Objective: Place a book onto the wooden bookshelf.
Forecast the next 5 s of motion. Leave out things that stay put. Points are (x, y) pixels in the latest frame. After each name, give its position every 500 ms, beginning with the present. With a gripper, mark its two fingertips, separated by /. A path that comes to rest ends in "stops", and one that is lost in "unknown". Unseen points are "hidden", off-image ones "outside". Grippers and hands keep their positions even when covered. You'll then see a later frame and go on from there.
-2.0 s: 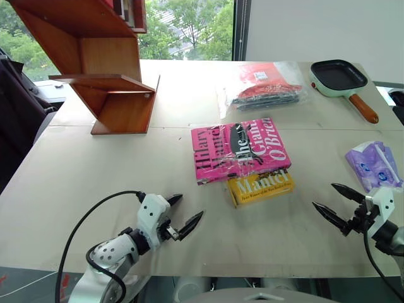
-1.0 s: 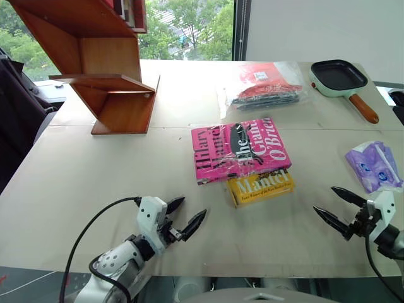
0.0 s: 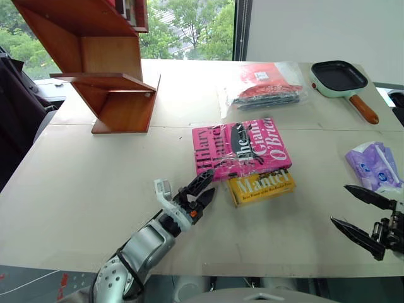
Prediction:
pink book: (241, 150) (242, 150) (246, 148) (245, 133) (229, 65) (192, 11) (210, 64) (220, 127) (242, 147) (247, 151) (244, 151)
left gripper: (215, 187)/(214, 170) (218, 182)/(218, 164) (220, 176)/(218, 162) (214, 160)/(215, 154) (187, 88)/(193, 93) (146, 29)/(154, 34) (178, 97)/(184, 95) (190, 154)/(192, 147) (207, 163)/(210, 157) (197, 164)/(202, 157) (169, 136)/(181, 162)
right gripper: (330, 217)/(343, 186) (330, 215)/(345, 184) (331, 213)/(345, 182) (330, 207)/(344, 176) (329, 178)/(339, 149) (327, 148)/(334, 120) (321, 153)/(327, 126) (329, 172)/(336, 143) (339, 197)/(347, 167) (342, 193)/(352, 165) (314, 148)/(322, 134)

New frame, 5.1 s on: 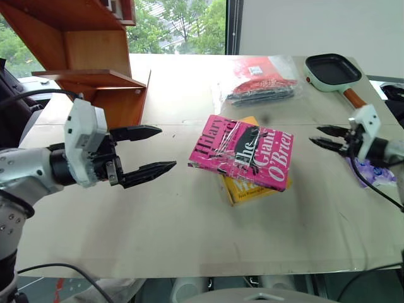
pink book: (243, 151) (243, 153) (238, 159) (239, 161) (234, 163) (235, 163) (239, 163) (239, 163) (239, 163) (239, 160) (218, 91)
left gripper: (163, 131)/(177, 163) (154, 156)/(165, 189) (158, 159)/(169, 193) (163, 162)/(174, 194) (158, 167)/(169, 199) (165, 178)/(179, 188) (196, 176)/(203, 169) (221, 172)/(224, 156) (224, 171)/(228, 160) (223, 170)/(226, 160) (198, 110)/(205, 110)
right gripper: (309, 139)/(316, 128) (287, 128)/(288, 126) (281, 152)/(282, 148) (271, 152)/(272, 149) (263, 153)/(263, 150) (302, 148)/(305, 141) (337, 191)/(344, 162) (358, 227)/(366, 183) (364, 242)/(372, 193) (357, 228)/(364, 181) (343, 193)/(350, 156)

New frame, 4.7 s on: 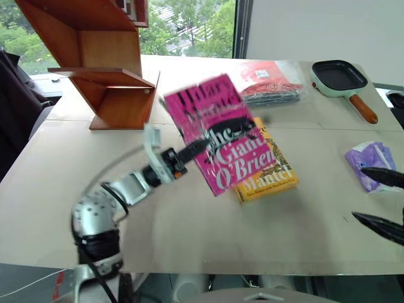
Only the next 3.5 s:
pink book: (218, 133) (218, 63) (151, 33) (107, 36) (106, 47) (98, 54) (97, 59) (102, 61)
left gripper: (208, 149)/(210, 140) (191, 84)/(202, 90) (110, 25)/(120, 49) (71, 29)/(84, 51) (81, 39)/(89, 58) (79, 45)/(86, 64) (75, 46)/(84, 67) (71, 42)/(92, 89)
right gripper: (351, 212)/(360, 169) (338, 181)/(343, 146) (338, 145)/(339, 115) (324, 123)/(323, 96) (316, 124)/(316, 97) (318, 121)/(322, 94) (319, 113)/(324, 88) (322, 117)/(327, 92)

